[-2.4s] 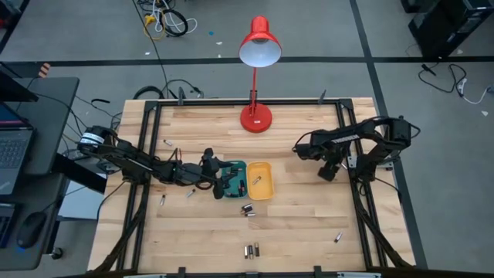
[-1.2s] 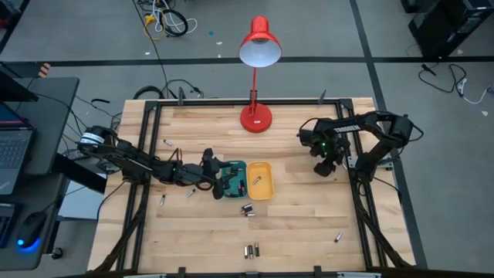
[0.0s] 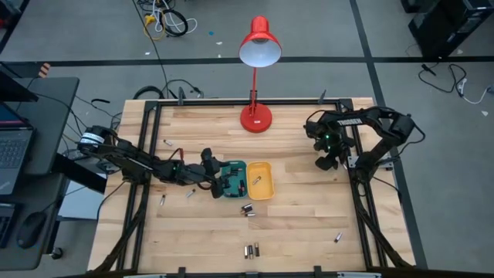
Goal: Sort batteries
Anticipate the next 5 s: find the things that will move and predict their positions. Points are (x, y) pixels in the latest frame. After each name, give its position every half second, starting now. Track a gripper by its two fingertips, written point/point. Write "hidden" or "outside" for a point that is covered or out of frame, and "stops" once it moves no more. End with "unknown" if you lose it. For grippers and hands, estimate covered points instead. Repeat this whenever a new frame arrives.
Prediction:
robot's right gripper: (335, 170)/(341, 165) (338, 166)/(342, 161) (340, 172)/(345, 168) (342, 171)/(342, 170) (329, 168)/(329, 168) (279, 168)/(279, 168) (264, 175)/(266, 173) (273, 186)/(275, 180) (302, 213)/(303, 207) (328, 234)/(327, 227) (340, 240)/(338, 233)

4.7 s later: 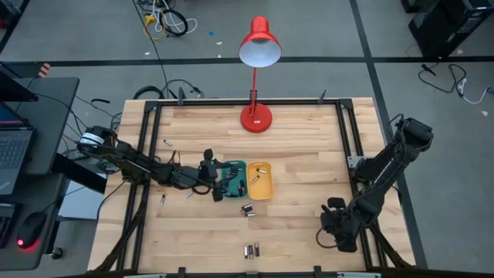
teal tray: (234, 179) (234, 179) (234, 179) (234, 179) (233, 179) (227, 182) (222, 185) (222, 181) (218, 179) (218, 179) (223, 179)
silver battery: hidden hidden hidden (309, 227) (280, 225) (255, 225) (235, 226) (220, 226) (209, 226) (201, 226) (196, 226)
robot's left gripper: (234, 166)/(237, 176) (234, 168)/(237, 179) (233, 166)/(237, 177) (233, 166)/(236, 177) (235, 181)/(236, 191) (208, 192)/(209, 202) (206, 192)/(207, 202) (222, 191)/(223, 201) (230, 185)/(231, 196) (193, 172)/(197, 181) (207, 170)/(210, 179)
robot's right gripper: (332, 235)/(331, 229) (343, 241)/(340, 234) (339, 236)/(336, 230) (324, 223)/(323, 219) (295, 210)/(296, 200) (277, 195)/(281, 186) (276, 196)/(279, 186) (276, 195)/(279, 186) (277, 194)/(279, 185) (290, 178)/(295, 171) (277, 177)/(281, 170)

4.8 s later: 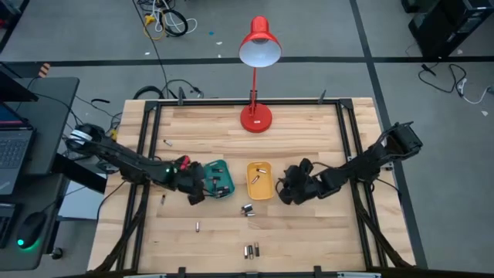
teal tray: (218, 179) (231, 178) (235, 179) stops
robot's left gripper: (199, 175)/(203, 183) (216, 166)/(219, 175) (221, 174)/(223, 183) (203, 169)/(206, 177) (179, 143)/(188, 146) (174, 137)/(183, 134) (168, 142)/(175, 136) (166, 147)/(172, 141) (165, 144)/(171, 139) (170, 139)/(171, 139) (176, 142)/(178, 141)
robot's right gripper: (279, 179)/(284, 172) (276, 176)/(280, 169) (274, 176)/(278, 170) (274, 170)/(279, 165) (268, 167)/(273, 161) (269, 167)/(273, 160) (271, 167)/(275, 161) stops

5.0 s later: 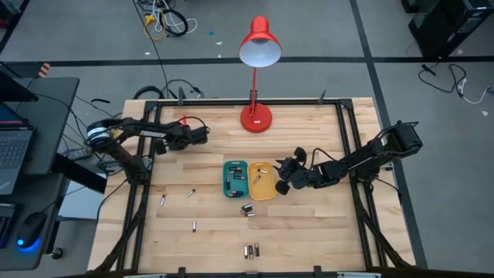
robot's left gripper: (176, 142)/(178, 141) (194, 148)/(195, 148) (236, 160)/(237, 161) (255, 173)/(256, 175) (260, 176)/(262, 182) (251, 164)/(255, 171) (219, 171)/(223, 177) (199, 175)/(204, 181) (188, 186)/(193, 192) stops

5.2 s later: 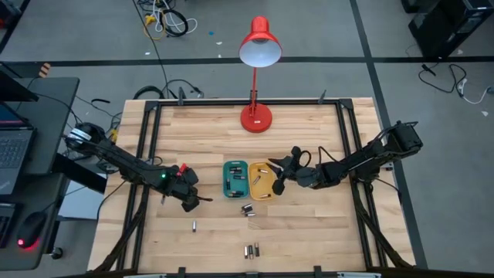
robot's left gripper: (190, 187)/(193, 192) (190, 186)/(193, 192) (191, 186)/(194, 192) (191, 187)/(193, 192) (192, 189)/(193, 191) (200, 188)/(201, 190) (221, 182)/(222, 184) (244, 179)/(245, 181) (262, 177)/(262, 179) (268, 178)/(268, 183) (266, 179)/(265, 187)
robot's right gripper: (266, 164)/(268, 161) (262, 163)/(264, 160) (262, 159)/(264, 156) (262, 162)/(264, 159) (269, 162)/(271, 160) (278, 182)/(280, 179) (284, 184)/(286, 181) (283, 179)/(285, 176) (280, 184)/(282, 181) stops

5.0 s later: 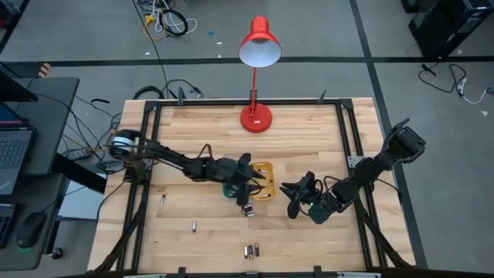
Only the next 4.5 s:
robot's left gripper: (266, 179)/(265, 187) (240, 194)/(239, 203) (213, 202)/(212, 211) (201, 193)/(203, 201) (226, 209)/(226, 218) (237, 207)/(238, 215) (242, 211)/(243, 219) (241, 208)/(243, 215) (242, 211)/(242, 217) (243, 212)/(243, 218)
robot's right gripper: (280, 188)/(282, 185) (278, 206)/(279, 202) (280, 222)/(280, 218) (273, 207)/(273, 203) stops

